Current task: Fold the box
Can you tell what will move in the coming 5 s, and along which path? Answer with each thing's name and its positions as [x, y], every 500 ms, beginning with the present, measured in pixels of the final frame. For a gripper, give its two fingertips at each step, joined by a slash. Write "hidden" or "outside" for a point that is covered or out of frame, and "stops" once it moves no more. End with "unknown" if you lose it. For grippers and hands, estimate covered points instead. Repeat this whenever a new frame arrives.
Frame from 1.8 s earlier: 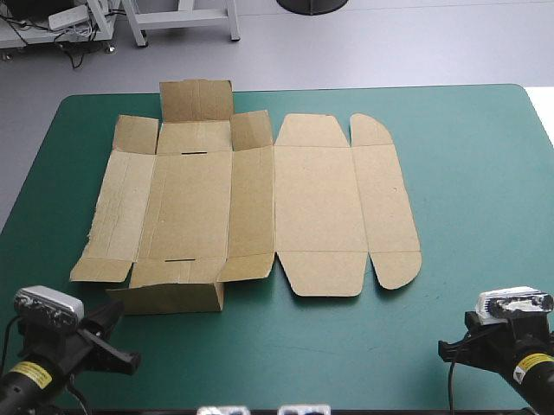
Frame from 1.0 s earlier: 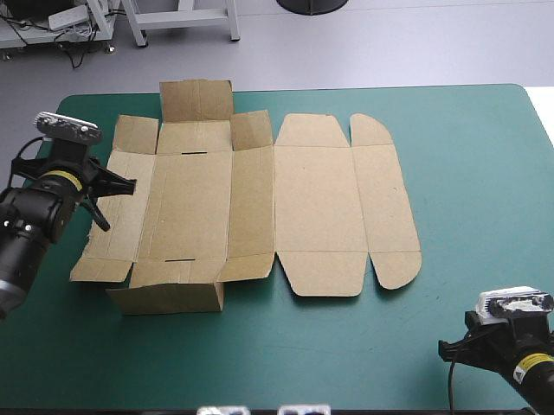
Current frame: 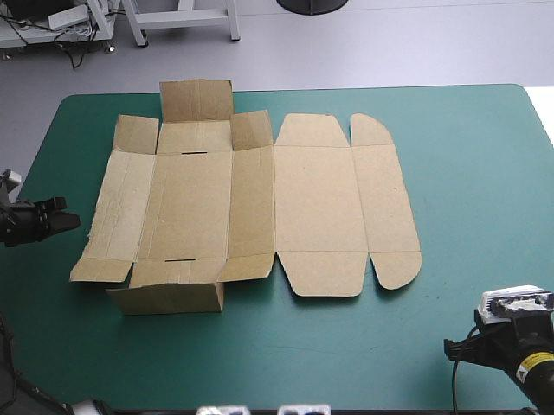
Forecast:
brown cardboard box: [248, 201] [248, 201] [248, 201] [250, 201] [257, 201] [278, 209] [302, 224] [318, 252] [304, 264] [311, 274] [318, 284]
left gripper: [80, 220]/[72, 227] [85, 229]/[75, 239] [91, 237]/[79, 251] [122, 230]/[109, 242] [138, 229]/[131, 234] [153, 229]/[147, 233] [171, 228]/[166, 232] [195, 224]/[191, 227] [208, 217]/[204, 218] [229, 201]/[227, 199] [250, 186]/[249, 181]
right gripper: [476, 318]/[483, 316] [476, 318]/[483, 316] [476, 318]/[483, 316] [476, 318]/[483, 316] [476, 318]/[483, 316] [476, 318]/[483, 316] [476, 318]/[483, 316] [476, 318]/[483, 316] [477, 315]/[484, 314] [480, 305]/[486, 303] [484, 293]/[490, 291]

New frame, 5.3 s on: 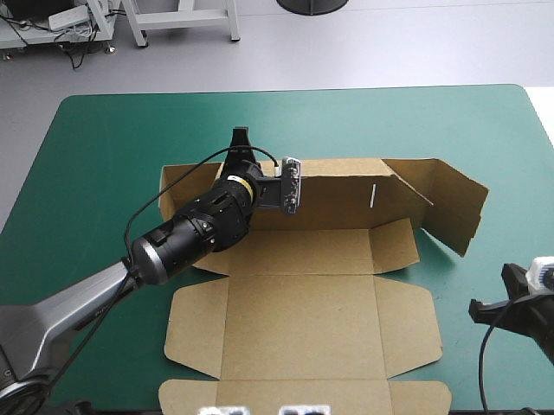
brown cardboard box: [313, 285] [319, 286] [319, 286] [319, 286] [319, 285] [319, 285] [314, 285] [305, 286] [299, 287] stops
right gripper: [505, 268]/[512, 265] [533, 177]/[540, 175] [532, 144]/[537, 143] [473, 155]/[476, 158] [450, 157]/[451, 162] [447, 160]/[448, 165] [445, 175]/[445, 180] [430, 194]/[431, 199] [413, 212]/[414, 217] [399, 230]/[400, 236] [391, 241]/[392, 247]

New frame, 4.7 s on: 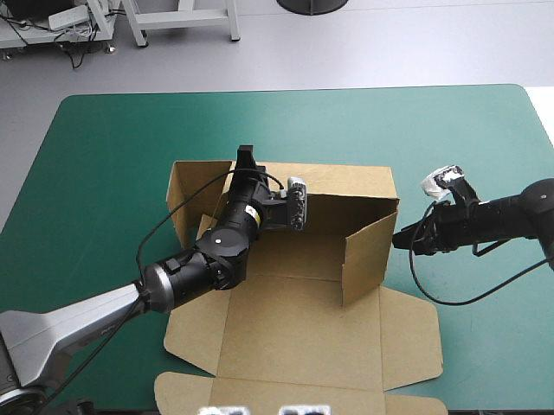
brown cardboard box: [297, 288] [297, 288] [298, 287] [302, 286] [307, 285] [311, 283] [313, 281] [318, 283] [321, 285] stops
left gripper: [257, 182]/[256, 177] [257, 182]/[256, 177] [257, 182]/[256, 177] [256, 181]/[255, 176] [255, 181]/[254, 175] [255, 180]/[254, 175] [263, 186]/[265, 168] [294, 199]/[302, 167] [314, 184]/[322, 148] [290, 159]/[292, 124] [225, 159]/[222, 133]
right gripper: [393, 238]/[394, 244] [388, 244]/[390, 250] [383, 239]/[385, 245] [377, 226]/[384, 237] [372, 214]/[382, 228] [370, 201]/[381, 219] [375, 194]/[380, 214] [374, 194]/[379, 214] [373, 195]/[378, 214] [375, 196]/[381, 212] [382, 196]/[389, 209]

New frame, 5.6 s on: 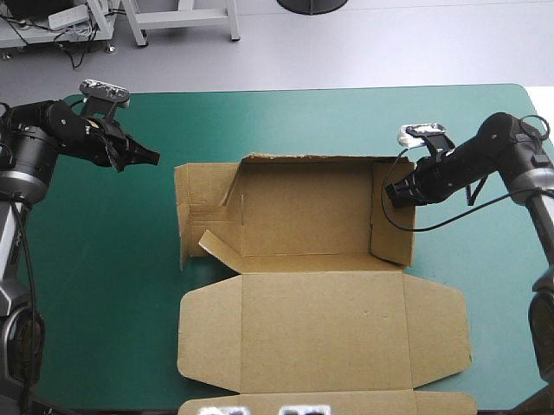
brown cardboard box: [319, 291] [328, 296] [337, 300] [336, 298] [336, 298] [336, 298] [333, 295] [323, 282] [314, 225] [308, 172] [313, 160]
left gripper: [140, 159]/[131, 144] [141, 160]/[131, 146] [141, 162]/[132, 147] [141, 162]/[132, 147] [141, 162]/[132, 147] [142, 161]/[133, 147] [144, 160]/[135, 147] [149, 156]/[144, 149] [122, 123]/[121, 117] [138, 118]/[136, 113] [155, 104]/[154, 99]
right gripper: [390, 197]/[400, 205] [383, 192]/[393, 198] [375, 186]/[386, 190] [387, 142]/[400, 148] [395, 169]/[412, 174] [383, 198]/[402, 199] [365, 209]/[383, 210] [355, 196]/[364, 196] [365, 130]/[374, 133] [384, 79]/[393, 83] [385, 71]/[394, 75]

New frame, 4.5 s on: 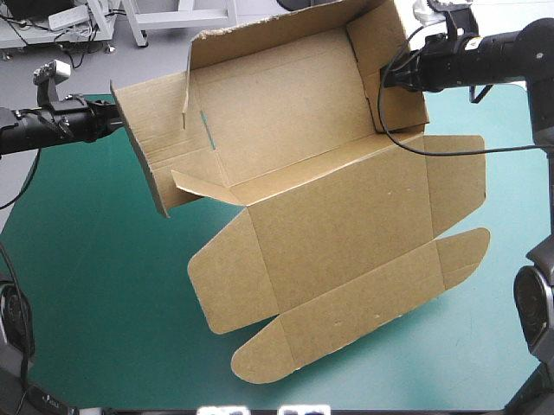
brown cardboard box: [308, 171] [313, 159] [318, 148] [325, 149] [331, 150] [329, 151] [308, 170] [300, 169] [282, 162] [278, 162] [272, 184]
left gripper: [138, 118]/[136, 113] [155, 104]/[154, 99] [173, 90]/[172, 85] [189, 85]/[188, 80] [207, 86]/[205, 78] [208, 86]/[205, 78] [204, 93]/[201, 101] [197, 99]/[191, 107] [191, 93]/[181, 106] [187, 93]/[175, 106] [183, 104]/[171, 114]
right gripper: [384, 79]/[393, 83] [385, 70]/[394, 75] [387, 62]/[395, 67] [388, 61]/[396, 66] [389, 63]/[398, 67] [388, 64]/[396, 68] [361, 76]/[370, 80] [354, 77]/[363, 80] [337, 80]/[346, 83] [332, 80]/[340, 83] [331, 96]/[339, 99]

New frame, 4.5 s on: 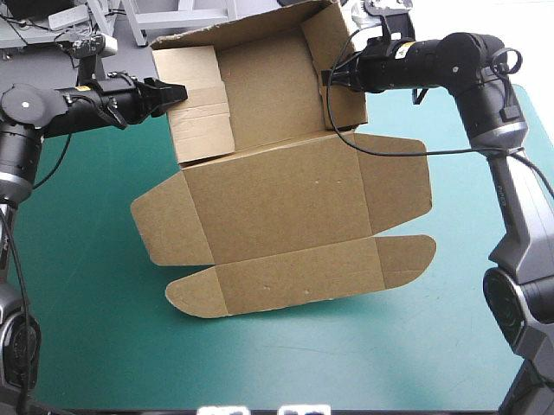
brown cardboard box: [278, 162] [272, 184] [266, 206] [273, 238] [283, 266] [292, 265] [296, 263] stops
left gripper: [187, 93]/[175, 106] [183, 104]/[171, 114] [180, 116]/[167, 122] [196, 145]/[185, 149] [217, 176]/[205, 178] [228, 188]/[207, 186] [223, 174]/[198, 172] [207, 146]/[182, 147] [140, 122]/[116, 110] [59, 207]/[27, 202] [82, 309]/[56, 304]
right gripper: [332, 80]/[340, 83] [331, 96]/[339, 99] [331, 112]/[339, 114] [335, 147]/[342, 148] [339, 180]/[347, 180] [338, 182]/[350, 181] [332, 164]/[355, 162] [331, 146]/[354, 145] [339, 139]/[361, 138] [344, 146]/[364, 144] [339, 156]/[357, 153]

